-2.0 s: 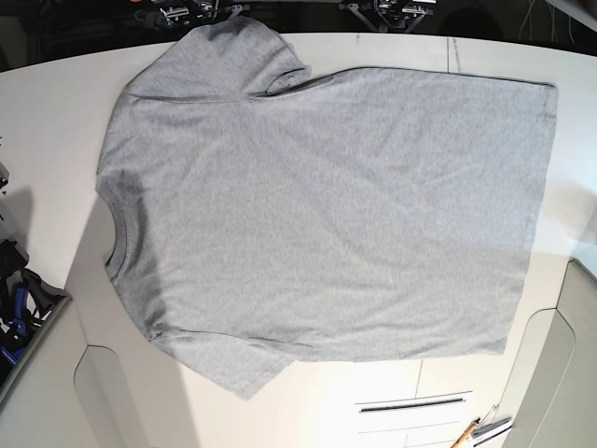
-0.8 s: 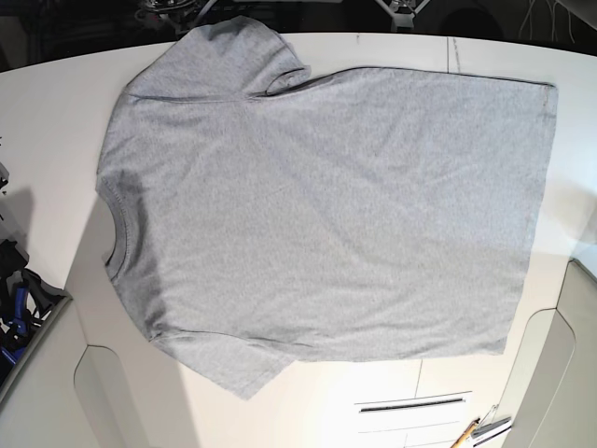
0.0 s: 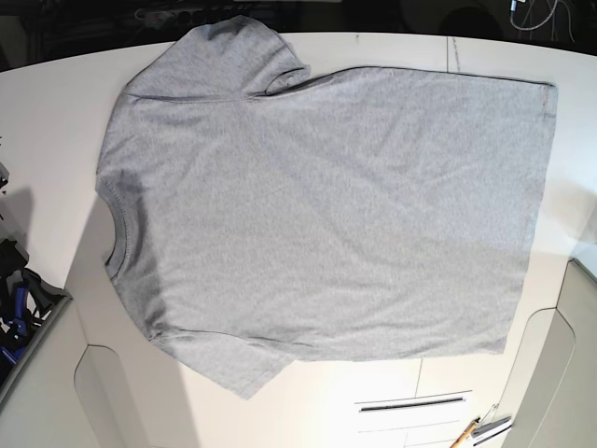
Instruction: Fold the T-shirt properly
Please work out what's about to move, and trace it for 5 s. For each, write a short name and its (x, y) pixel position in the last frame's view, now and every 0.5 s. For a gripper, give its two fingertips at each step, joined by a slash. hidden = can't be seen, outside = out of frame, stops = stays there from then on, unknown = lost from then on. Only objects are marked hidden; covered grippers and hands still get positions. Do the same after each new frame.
robot's left gripper: outside (481, 34)/(480, 33) (480, 50)/(479, 50) (486, 55)/(472, 51) (486, 55)/(471, 50) (509, 64)/(495, 61) (546, 115)/(527, 111) (575, 104)/(557, 111) (555, 96)/(543, 104) (540, 92)/(530, 99) (535, 106)/(531, 109)
robot's right gripper: outside (97, 99)/(97, 99) (61, 85)/(61, 85) (119, 98)/(98, 86) (125, 109)/(104, 95) (140, 102)/(128, 93) (138, 92)/(137, 91) stops

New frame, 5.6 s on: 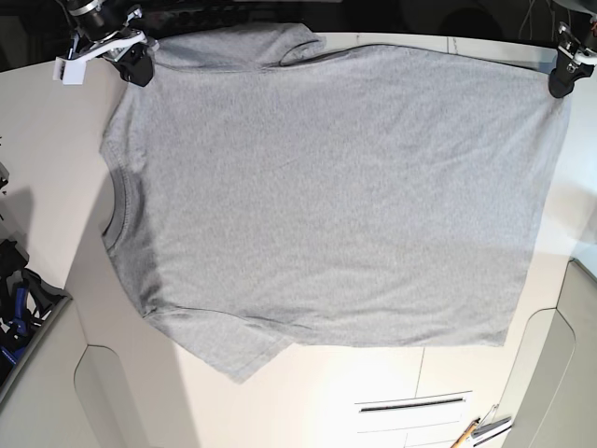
grey T-shirt: (322, 194) (321, 181) (316, 203) (315, 209) (315, 210) (315, 210) (315, 210) (316, 212) (317, 216) stops
robot's left gripper: (557, 94)/(557, 94) (572, 85)/(571, 85) (565, 152)/(564, 153) (564, 153)/(562, 153) stops
robot's right gripper: (136, 80)/(134, 80) (109, 86)/(107, 85) (122, 167)/(120, 167) (126, 167)/(124, 167) (137, 177)/(116, 173) (137, 117)/(113, 117) (189, 64)/(170, 61) (204, 60)/(204, 60) (229, 161)/(228, 162) (253, 241)/(252, 242) (266, 250)/(235, 264)

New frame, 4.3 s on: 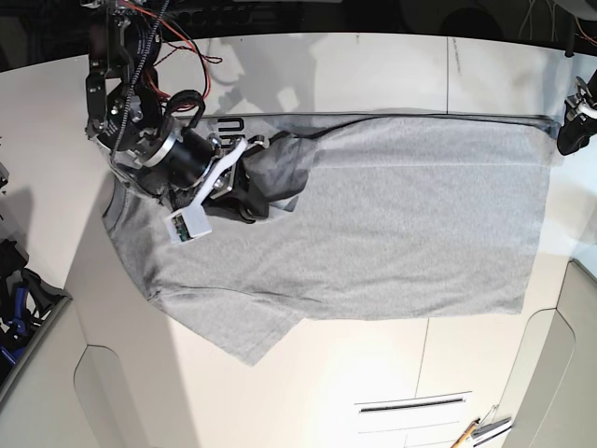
grey T-shirt: (319, 219) (319, 219) (319, 219) (319, 219) (319, 219) (319, 219) (320, 206) (312, 192) (312, 191) (313, 181) (318, 171)
robot's left gripper: (568, 151)/(558, 153) (568, 151)/(558, 153) (566, 154)/(559, 155) (564, 166)/(562, 165) (517, 147)/(516, 147) (516, 140)/(515, 140) (531, 111)/(530, 110) (524, 127)/(523, 127) (528, 120)/(528, 120) (520, 75)/(520, 75) (534, 69)/(533, 69)
robot's right gripper: (255, 219)/(254, 219) (262, 252)/(240, 262) (237, 238)/(235, 238) (151, 239)/(150, 239) (124, 170)/(124, 170) (129, 136)/(129, 136) (125, 103)/(125, 103) (123, 89)/(122, 89) (122, 92)/(121, 92) (111, 92)/(111, 92) (103, 90)/(102, 90)

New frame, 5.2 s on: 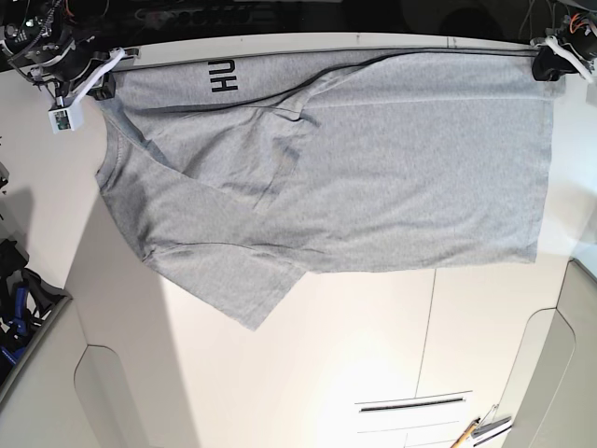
grey T-shirt: (319, 167) (319, 167) (319, 167) (319, 167) (319, 167) (319, 167) (319, 167) (319, 167) (320, 167) (321, 143) (322, 128)
robot's left gripper: (539, 79)/(530, 77) (560, 113)/(545, 109) (561, 119)/(545, 115) (568, 143)/(551, 139) (583, 228)/(565, 232) (553, 268)/(531, 277) (544, 260)/(522, 269) (523, 264)/(515, 267) (539, 272)/(538, 273) (569, 222)/(568, 222) (570, 173)/(569, 174)
robot's right gripper: (101, 96)/(100, 96) (74, 229)/(47, 231) (125, 252)/(102, 249) (143, 246)/(142, 246) (144, 246)/(143, 246) (144, 246)/(143, 246) (144, 246)/(142, 246) (144, 247)/(143, 247) (142, 260)/(141, 260) (121, 204)/(119, 204) (112, 181)/(110, 181)

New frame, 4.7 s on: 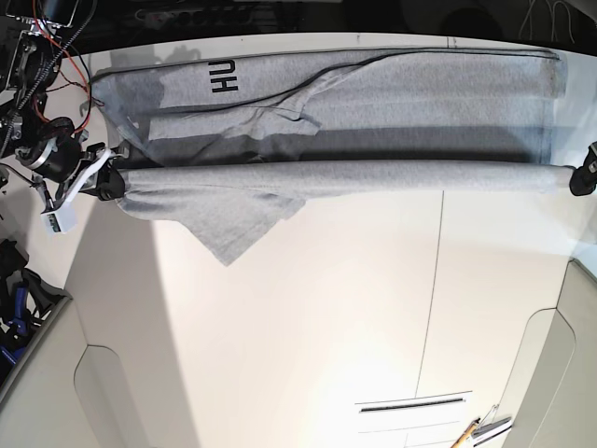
grey T-shirt: (322, 132) (322, 125) (322, 125) (322, 125) (325, 123) (328, 120) stops
robot's left gripper: (575, 192)/(574, 192) (573, 174)/(567, 175) (578, 191)/(569, 193) (578, 191)/(569, 193) (577, 191)/(568, 193) (577, 192)/(569, 193) (577, 192)/(569, 193) (590, 165)/(577, 168) (554, 121)/(540, 126) (562, 126)/(545, 131) (528, 137)/(510, 138)
robot's right gripper: (111, 193)/(110, 193) (117, 173)/(105, 175) (110, 242)/(93, 244) (220, 236)/(196, 242) (232, 229)/(231, 230) (273, 138)/(272, 139) (286, 109)/(263, 124) (224, 141)/(199, 152) (162, 156)/(137, 161) stops

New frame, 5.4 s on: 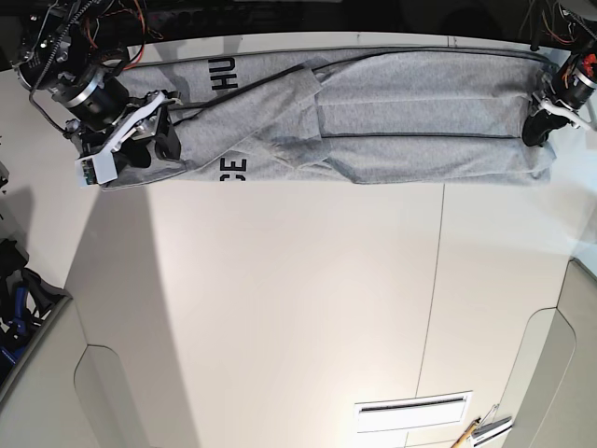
grey T-shirt: (328, 118) (333, 117) (315, 119) (290, 121) (280, 121) stops
robot's left gripper: (520, 135)/(518, 136) (549, 151)/(548, 151) (499, 167)/(498, 166) (376, 165)/(374, 164) (347, 148)/(337, 140) (417, 164)/(401, 153) (401, 147)/(383, 135) (420, 150)/(401, 140) (422, 152)/(403, 144) (393, 138)/(375, 128) (369, 123)/(368, 123)

